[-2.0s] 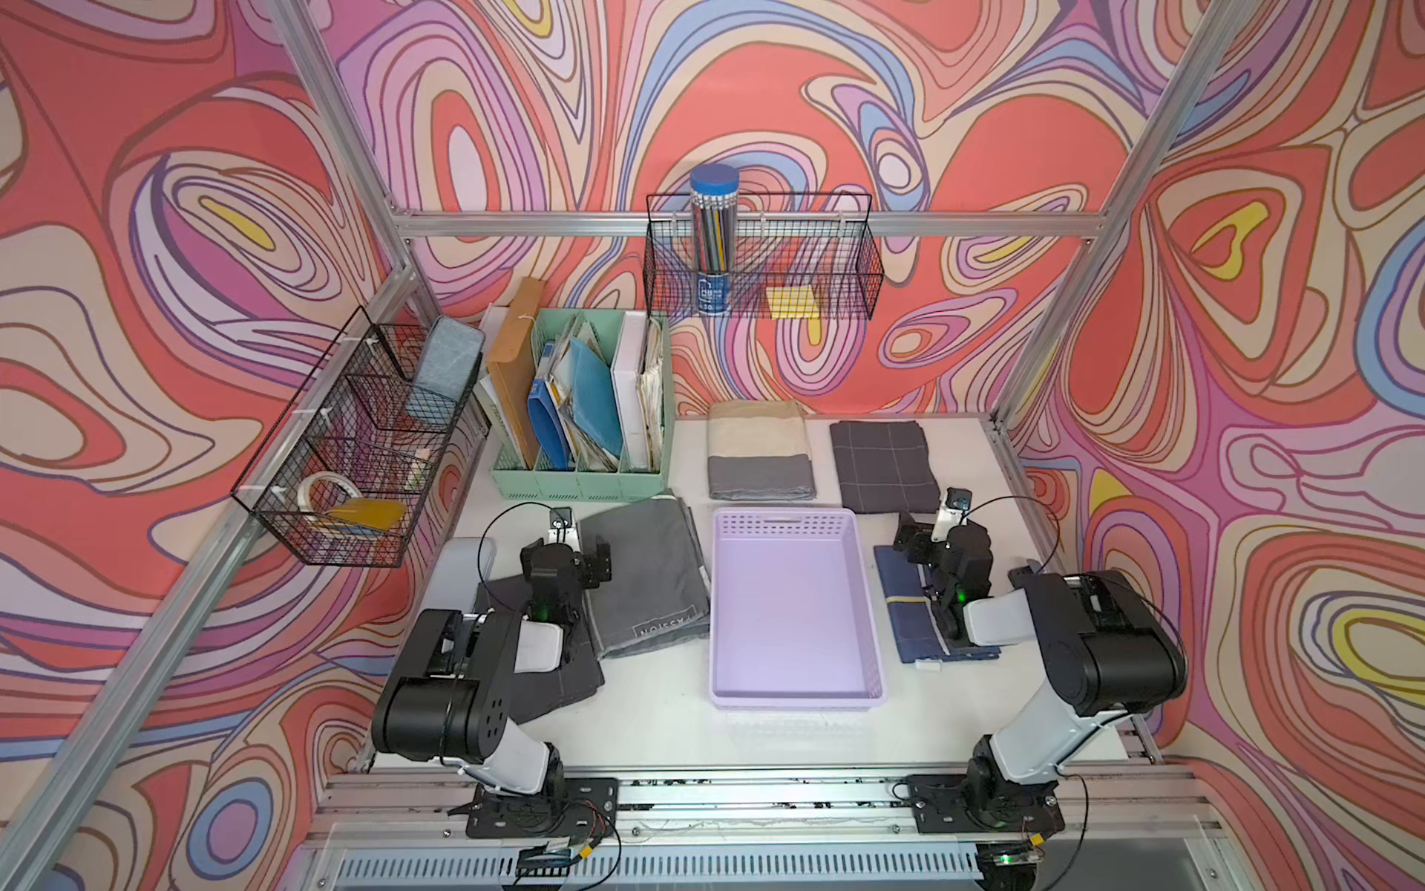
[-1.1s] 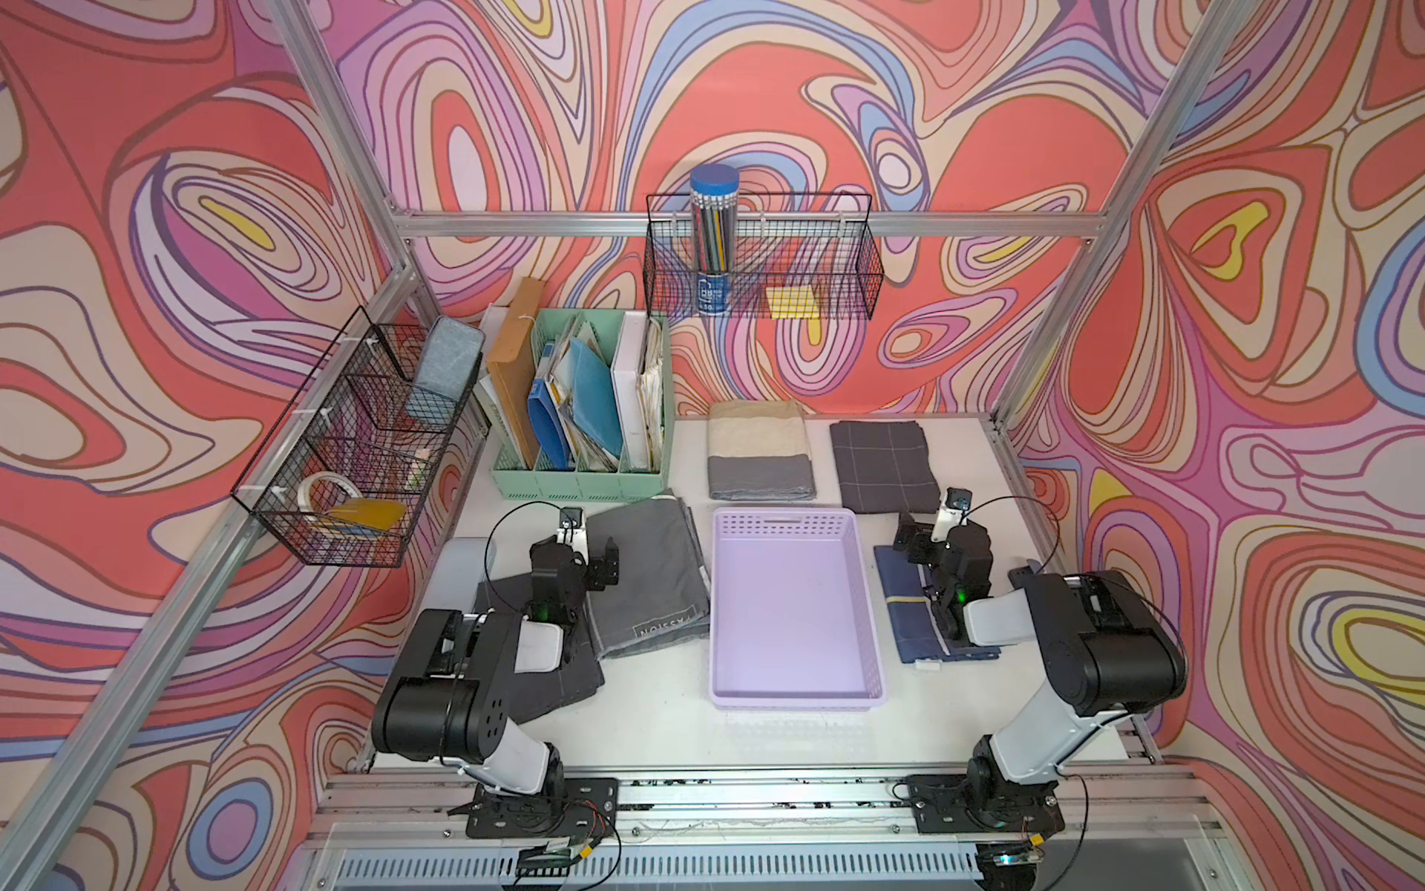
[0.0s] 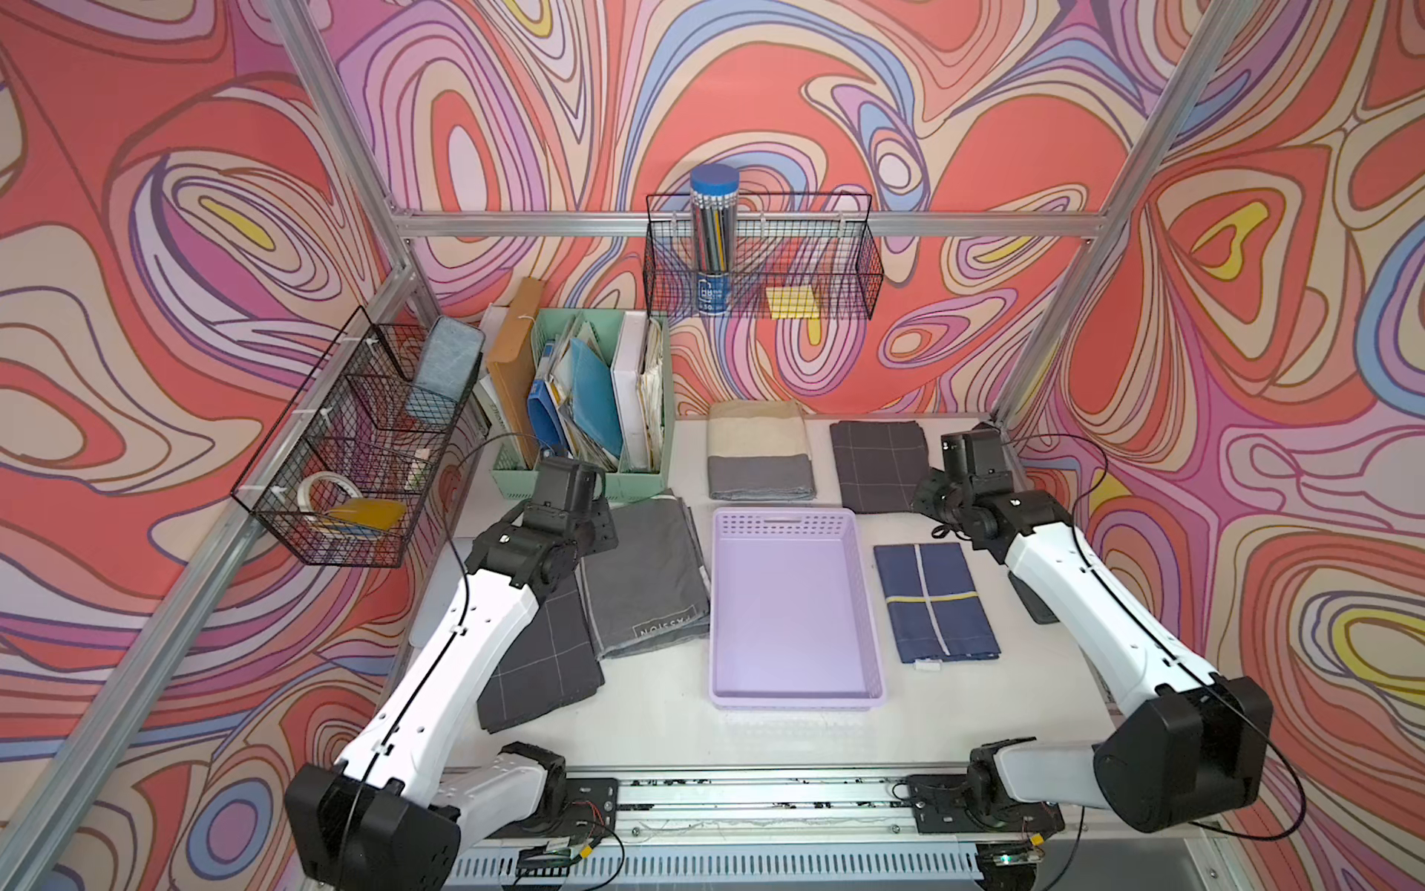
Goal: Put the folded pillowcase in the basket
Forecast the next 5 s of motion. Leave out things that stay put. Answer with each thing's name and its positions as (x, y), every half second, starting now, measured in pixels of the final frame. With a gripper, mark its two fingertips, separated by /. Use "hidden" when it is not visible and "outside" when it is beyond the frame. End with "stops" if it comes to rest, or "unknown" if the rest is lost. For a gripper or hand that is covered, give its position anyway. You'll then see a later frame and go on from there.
lilac plastic basket: (793, 606) (793, 606) (793, 606) (824, 599) stops
robot's left gripper: (575, 527)/(606, 519) (611, 592)/(644, 585) (617, 595)/(651, 589) (620, 596)/(653, 590) (616, 595)/(651, 588) (582, 584)/(617, 571) (583, 591)/(613, 576) (575, 588)/(607, 573) (583, 593)/(614, 578) stops
robot's right gripper: (926, 491)/(941, 498) (866, 571)/(891, 575) (861, 598)/(865, 598) (889, 591)/(901, 591) (897, 562)/(917, 560) (840, 518)/(866, 514) (682, 544)/(706, 534) (679, 566)/(711, 557) stops

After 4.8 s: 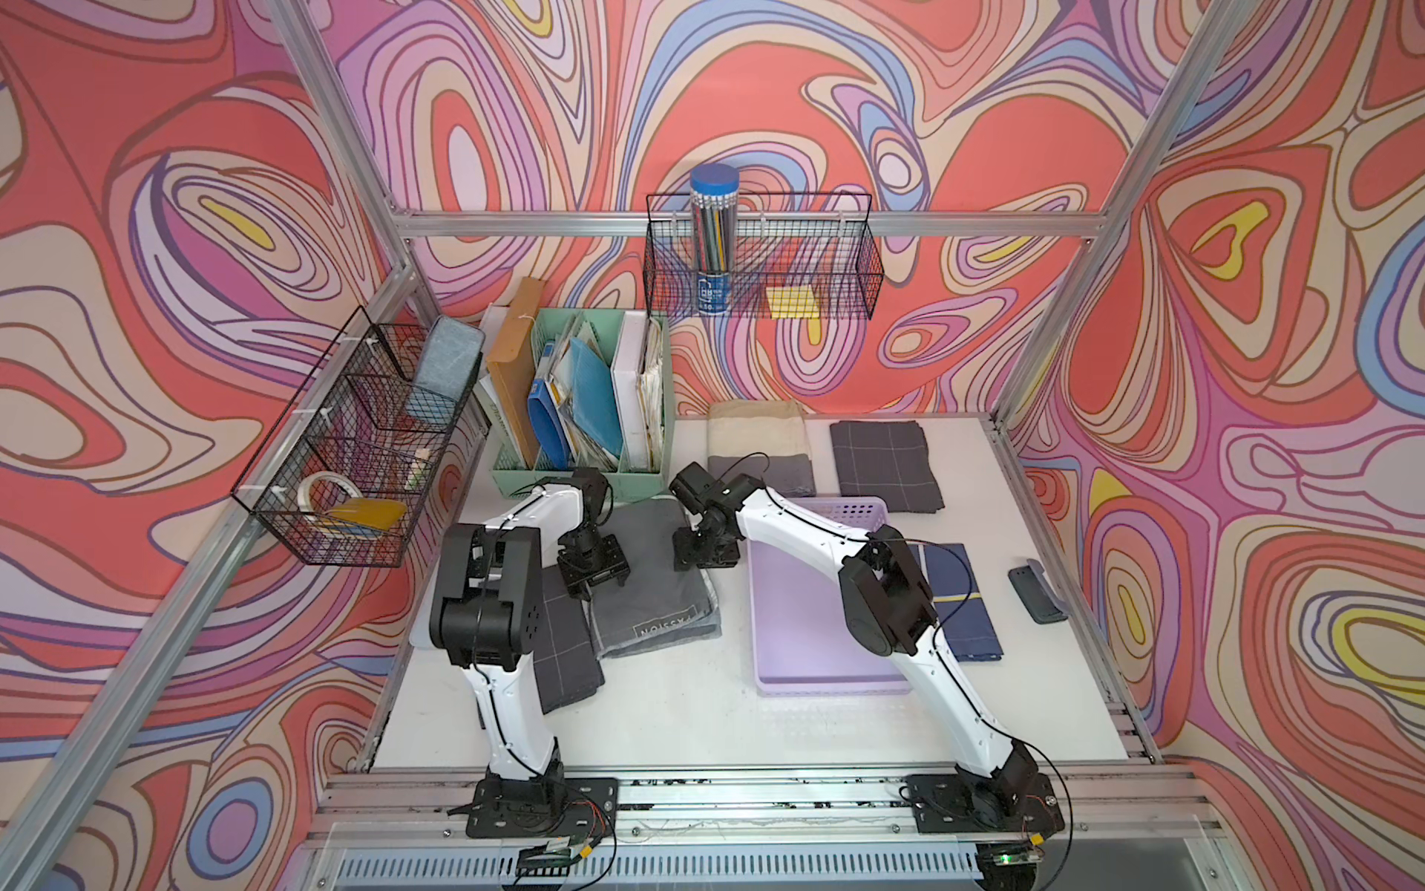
grey folded pillowcase with lettering: (646, 575) (646, 575) (646, 575) (650, 574) (660, 571) (670, 545) (755, 544) (832, 585) (837, 592) (830, 602) (819, 605)
robot's left gripper: (592, 599)/(622, 585) (587, 596)/(620, 586) (578, 601)/(614, 592) (596, 597)/(622, 589) (619, 589)/(620, 589) (637, 535)/(638, 535) (731, 536)/(732, 536) (780, 578)/(782, 578) (788, 589)/(789, 589) (781, 597)/(782, 597) (757, 606)/(800, 611)
robot's right gripper: (678, 568)/(708, 566) (679, 569)/(705, 568) (686, 573)/(691, 573) (688, 573)/(691, 573) (688, 574)/(691, 574) (691, 531)/(694, 531) (801, 533)/(804, 533) (865, 583)/(869, 583) (868, 578)/(871, 579) (862, 592)/(866, 593) (858, 591)/(882, 596)

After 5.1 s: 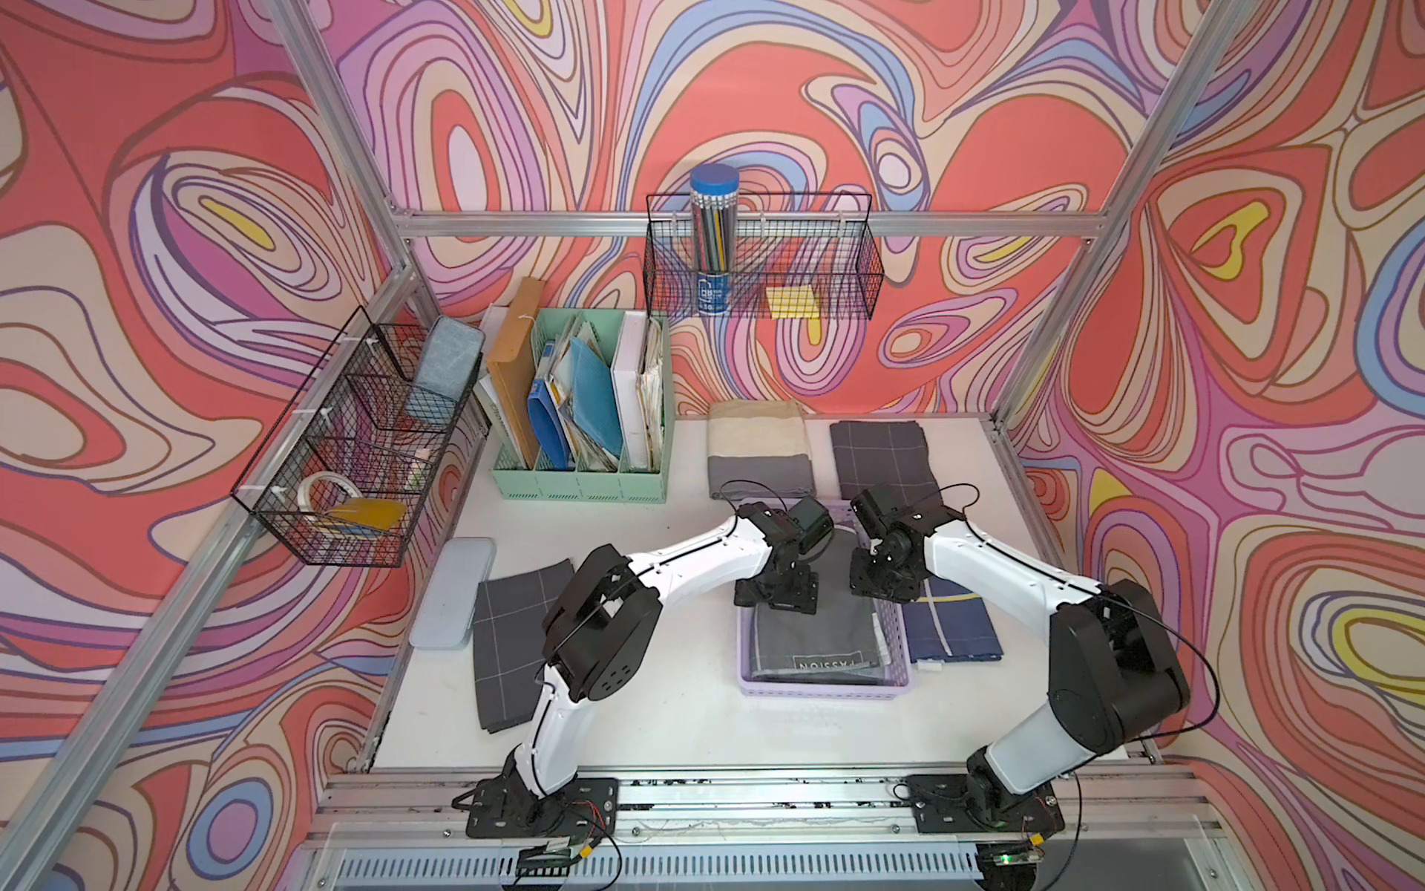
lilac plastic basket: (822, 597) (822, 597) (822, 597) (797, 607) (741, 605) (709, 600) stops
grey folded pillowcase with lettering: (817, 606) (817, 606) (817, 606) (795, 613) (741, 610) (711, 604) stops
navy pillowcase with yellow stripe: (940, 601) (940, 601) (940, 601) (940, 601) (940, 601) (940, 601) (932, 599) (884, 588) stops
robot's left gripper: (757, 604)/(804, 608) (757, 566)/(802, 572) (729, 576)/(761, 582) (736, 579)/(739, 580) (670, 579)/(673, 580) (633, 585)/(637, 585) (603, 584)/(635, 584) (688, 533)/(722, 536) (816, 564)/(849, 568) (820, 591)/(851, 590) (822, 600)/(851, 597)
robot's right gripper: (858, 589)/(882, 594) (868, 546)/(891, 552) (876, 553)/(904, 558) (879, 551)/(907, 555) (881, 545)/(908, 550) (917, 570)/(938, 580) (898, 597)/(915, 608) (842, 582)/(857, 593) (909, 515)/(936, 534) (899, 581)/(930, 596) (893, 576)/(923, 590)

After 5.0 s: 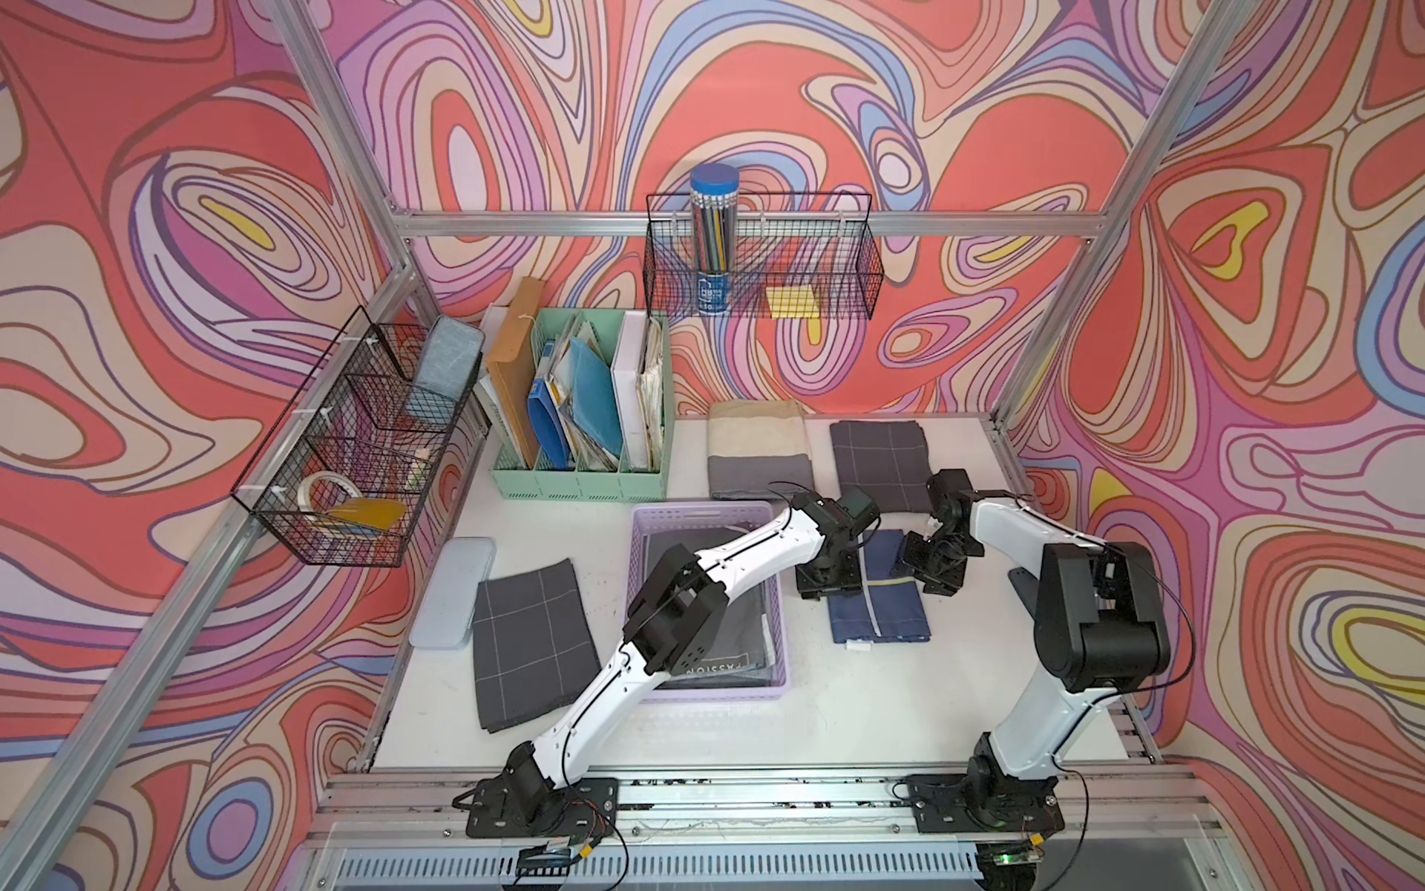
navy pillowcase with yellow stripe: (873, 586) (873, 586) (880, 586) (877, 586) (884, 568) (805, 548) (734, 583) (710, 603) stops
robot's left gripper: (822, 600)/(851, 597) (820, 626)/(851, 622) (845, 636)/(853, 635) (843, 628)/(844, 628) (852, 595)/(853, 595) (776, 570)/(777, 570) (664, 612)/(666, 612) (672, 642)/(673, 642) (654, 652)/(684, 648) (643, 593)/(689, 586) (602, 583)/(647, 571)
robot's right gripper: (893, 576)/(923, 590) (884, 550)/(913, 561) (892, 555)/(895, 556) (892, 557)/(893, 558) (897, 526)/(898, 527) (829, 498)/(830, 498) (736, 540)/(737, 540) (736, 556)/(736, 556) (732, 561)/(753, 562) (737, 514)/(760, 516) (793, 523)/(819, 527)

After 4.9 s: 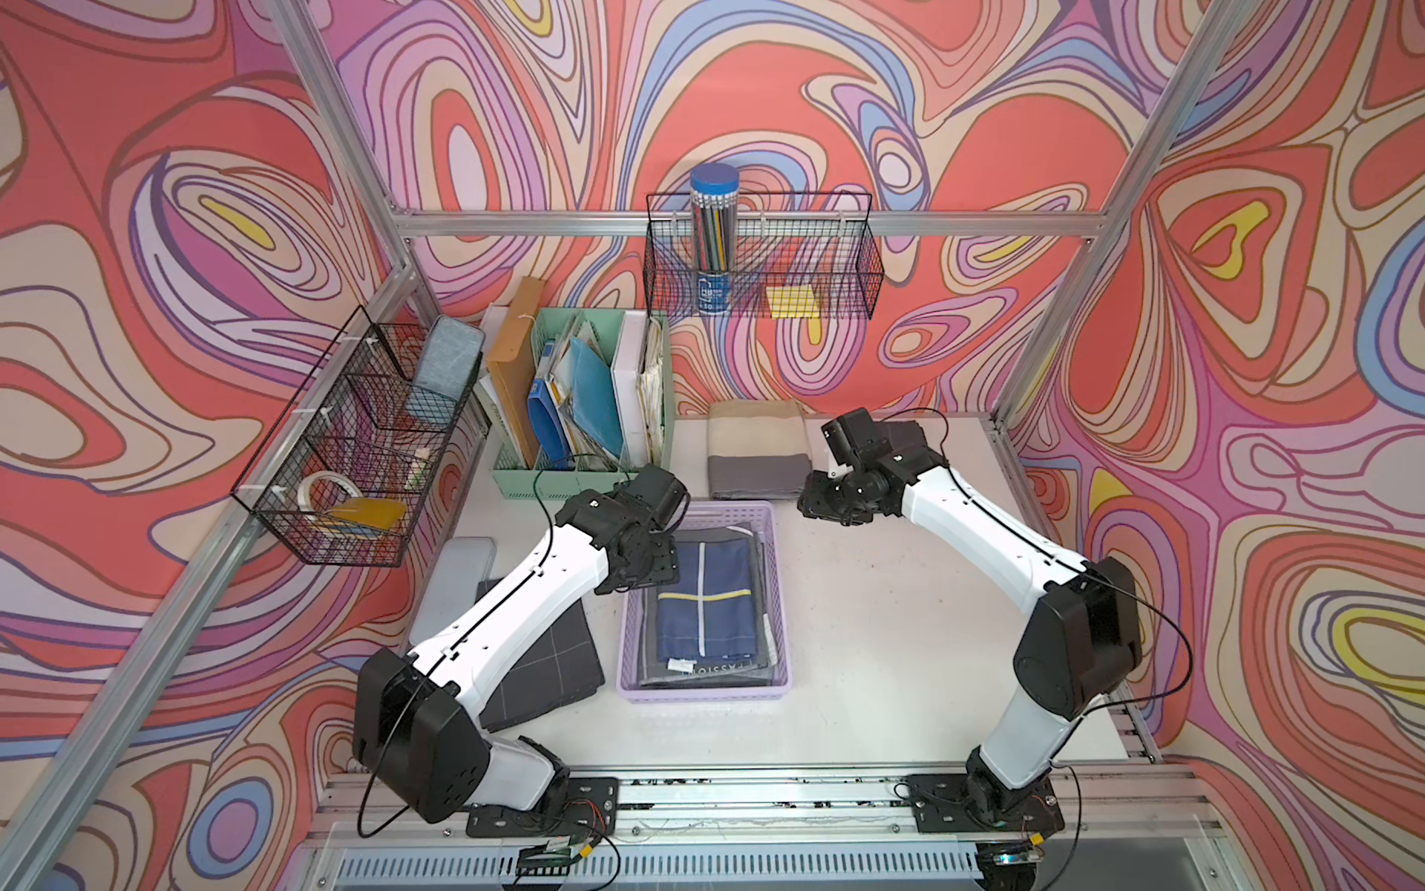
lilac plastic basket: (704, 601) (704, 601) (706, 604) (768, 604) (806, 604) (806, 604) (806, 604) (825, 590) (849, 579) (859, 580) (867, 581)
grey folded pillowcase with lettering: (704, 606) (704, 606) (708, 608) (768, 609) (804, 610) (804, 610) (804, 610) (822, 595) (847, 584) (857, 584) (865, 585)
navy pillowcase with yellow stripe: (706, 601) (706, 601) (706, 604) (768, 604) (806, 604) (806, 604) (806, 604) (825, 590) (851, 579) (859, 580) (866, 583)
dark grey checked pillowcase: (534, 646) (534, 646) (534, 646) (534, 646) (534, 646) (570, 646) (612, 642) (642, 644) (664, 647) (677, 648) (677, 648)
robot's left gripper: (617, 579)/(663, 571) (582, 583)/(623, 566) (573, 591)/(610, 570) (557, 623)/(588, 595) (575, 649)/(604, 624) (603, 653)/(631, 630) (670, 623)/(700, 606) (691, 636)/(721, 624) (723, 653)/(754, 645) (717, 639)/(760, 634) (730, 617)/(767, 612)
robot's right gripper: (800, 507)/(825, 511) (760, 567)/(784, 567) (775, 576)/(777, 576) (879, 589)/(881, 589) (876, 569)/(905, 572) (871, 551)/(899, 554) (862, 591)/(892, 597) (896, 610)/(899, 611) (928, 596)/(943, 599) (917, 541)/(937, 546) (860, 533)/(877, 536)

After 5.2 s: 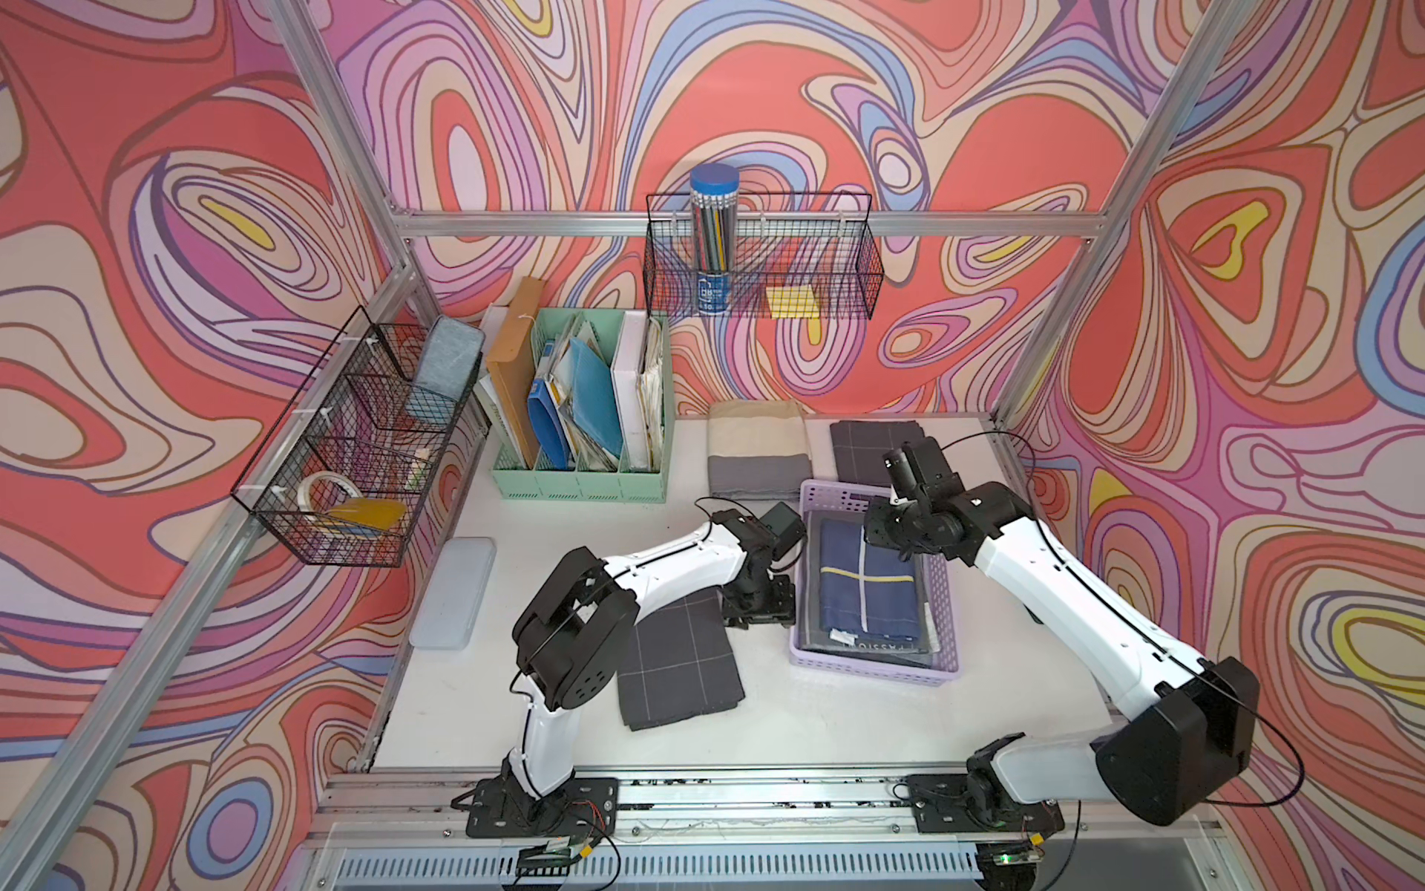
dark grey checked pillowcase: (677, 648) (677, 648) (677, 648) (677, 648) (685, 635) (706, 603) (756, 584) (849, 584) (886, 587) stops
robot's left gripper: (750, 629)/(789, 627) (705, 622)/(747, 615) (611, 690)/(655, 675) (609, 723)/(650, 706) (646, 708)/(646, 708) (674, 643)/(676, 642) (724, 590)/(726, 590) (847, 587)/(849, 587) (863, 615)/(865, 615) (851, 629)/(853, 629) (844, 635)/(868, 636)
robot's right gripper: (869, 526)/(887, 530) (828, 537)/(849, 539) (711, 591)/(736, 586) (696, 593)/(720, 587) (697, 601)/(698, 601) (708, 578)/(710, 578) (758, 515)/(761, 515) (874, 513)/(877, 514) (903, 541)/(906, 542) (903, 534)/(906, 535) (897, 541)/(917, 546)

